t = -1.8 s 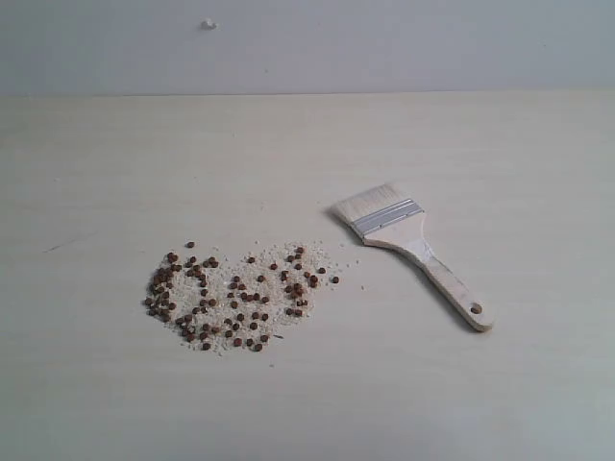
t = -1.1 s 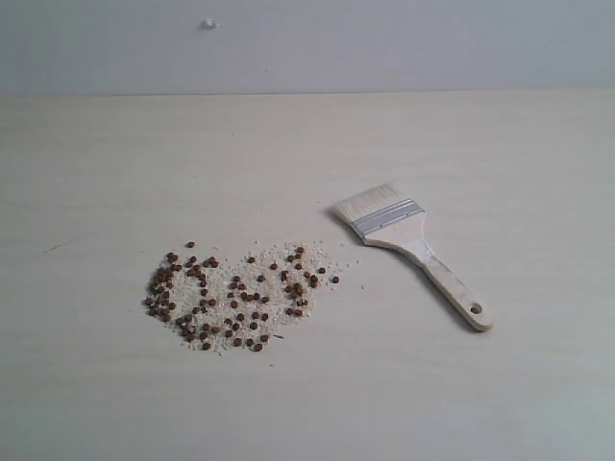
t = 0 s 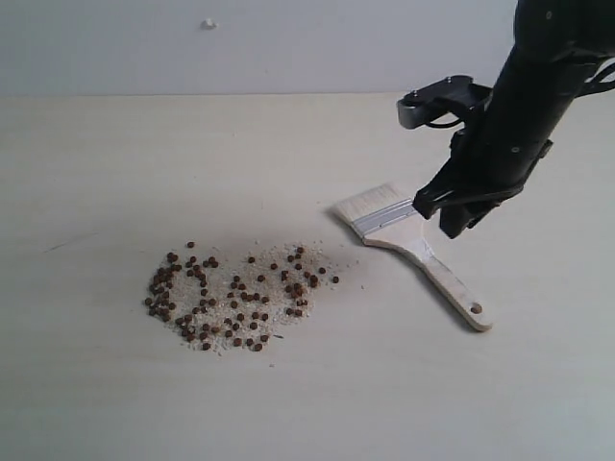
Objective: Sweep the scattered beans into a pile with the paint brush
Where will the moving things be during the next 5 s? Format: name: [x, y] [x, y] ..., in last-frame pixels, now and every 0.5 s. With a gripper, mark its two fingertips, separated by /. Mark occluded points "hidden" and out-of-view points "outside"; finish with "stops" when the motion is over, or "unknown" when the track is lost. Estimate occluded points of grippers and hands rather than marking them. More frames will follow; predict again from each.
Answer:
wooden paint brush: [410, 247] [409, 247] [408, 248] [407, 248] [407, 248] [411, 244] [418, 206] [373, 161] [329, 146] [315, 130] [309, 114]
robot's left gripper: outside outside outside outside outside outside outside outside outside outside/[143, 61] [268, 36]/[252, 105]
robot's right gripper: [446, 232]/[464, 222] [411, 261]/[443, 243] [391, 268]/[422, 246] [397, 262]/[432, 242] [398, 272]/[433, 253] [408, 267]/[431, 257] [417, 224]/[440, 213] [376, 184]/[396, 173] [338, 171]/[356, 161] [323, 134]/[342, 125] [310, 130]/[328, 123]

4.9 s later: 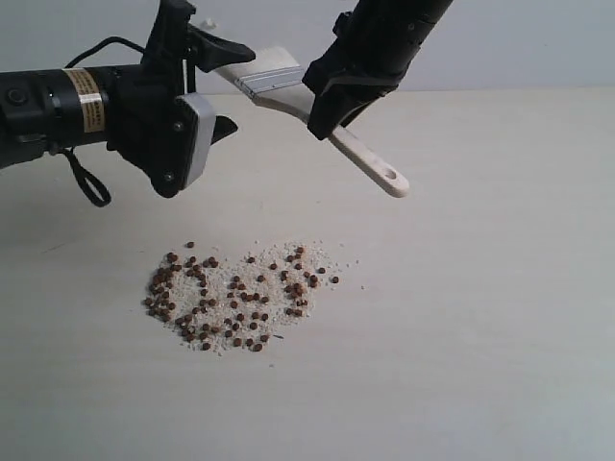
wooden paint brush: [309, 114] [308, 114] [308, 115] [297, 102] [232, 51] [195, 30] [195, 37] [202, 40] [224, 43] [244, 45] [251, 41]
robot's left gripper: [257, 51]/[240, 120] [294, 53]/[271, 116] [296, 85]/[291, 97] [294, 89]/[290, 102] [217, 57]/[225, 67] [203, 40]/[208, 48] [211, 58]/[215, 65] [224, 62]/[227, 69] [249, 70]/[252, 78] [259, 72]/[263, 80] [256, 55]/[264, 68]
robot's right gripper: [315, 132]/[333, 124] [308, 130]/[327, 123] [308, 130]/[327, 124] [318, 55]/[369, 34] outside outside outside outside outside outside outside

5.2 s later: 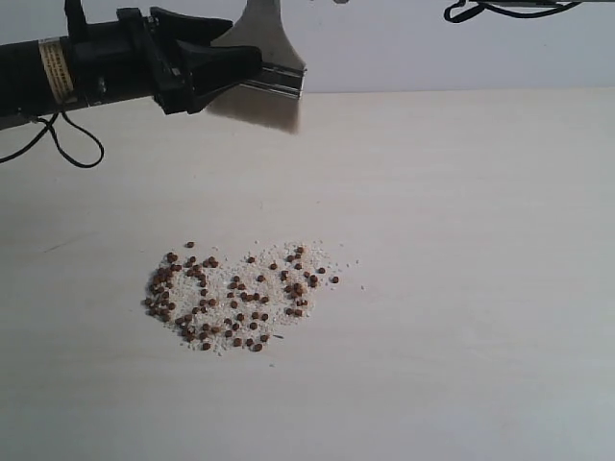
wooden paint brush: [261, 39] [399, 0] [416, 8] [423, 36] [452, 70] [477, 76] [475, 90] [436, 82] [466, 80] [486, 113] [449, 189]
robot's left gripper: [242, 32]/[268, 62] [163, 53]/[163, 53] outside outside outside outside stops
robot's right gripper: outside outside outside outside [402, 2]/outside outside outside [367, 20]/[376, 9] outside [527, 10]/[543, 4] [423, 148]/[435, 143]

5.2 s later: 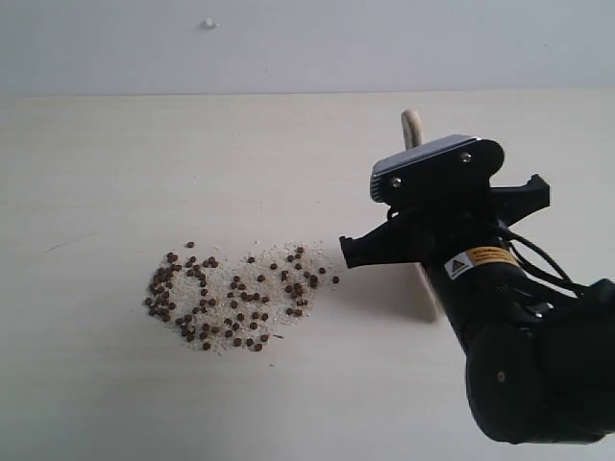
wooden paint brush: [421, 229] [369, 208] [317, 188] [322, 174] [301, 202] [283, 172] [243, 119] [123, 177] [168, 223] [177, 208] [185, 175]
robot's right gripper: [401, 174]/[413, 170] [321, 174]/[332, 170] [298, 135]/[309, 132] [325, 119]/[334, 112] [277, 165]/[287, 160] [271, 137]/[282, 134] [226, 54]/[239, 58] [116, 112]/[128, 116] [173, 173]/[184, 177] [234, 155]/[246, 157] [197, 138]/[208, 142]

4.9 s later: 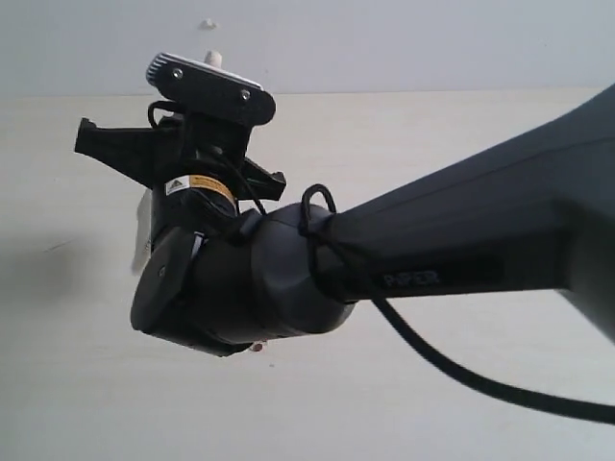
wooden paint brush: [173, 169] [234, 197] [229, 137] [196, 193] [173, 255] [204, 255] [200, 191] [176, 316] [244, 300] [238, 242] [256, 342]
brown beans and white grains: [234, 298] [245, 298] [245, 298] [245, 298] [245, 298] [257, 293] stops
robot's right gripper: [178, 115]/[191, 119] [246, 155]/[256, 159] [249, 95]/[262, 98] [66, 194]/[81, 187] [116, 221]/[129, 217] [186, 200]/[197, 198] [187, 136]/[198, 135] [127, 283]/[135, 270] [211, 254]/[217, 247] [205, 197]/[209, 190] [213, 300]/[214, 291]

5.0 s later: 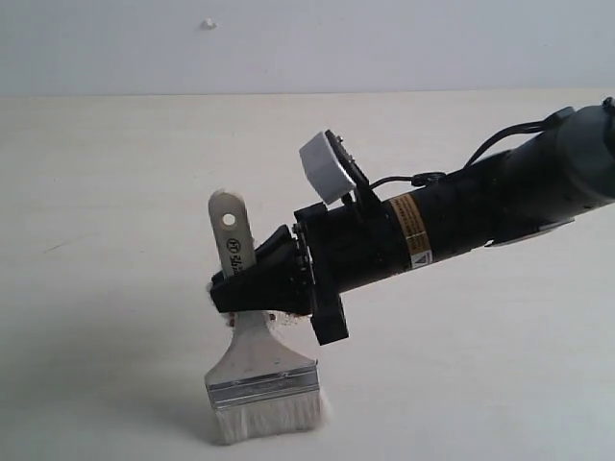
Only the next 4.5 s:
wooden paint brush: [256, 342] [240, 290] [262, 208] [314, 171] [351, 232] [307, 255] [266, 231] [247, 192] [236, 162] [225, 132]
robot's right gripper: [213, 300]/[214, 291] [196, 237]/[198, 230] [188, 172]/[190, 167] [344, 54]/[356, 53] [369, 153]/[382, 150] [291, 207]/[303, 205] [254, 187]/[265, 185] [232, 76]/[245, 72] [191, 98]/[199, 87] [153, 70]/[156, 56]

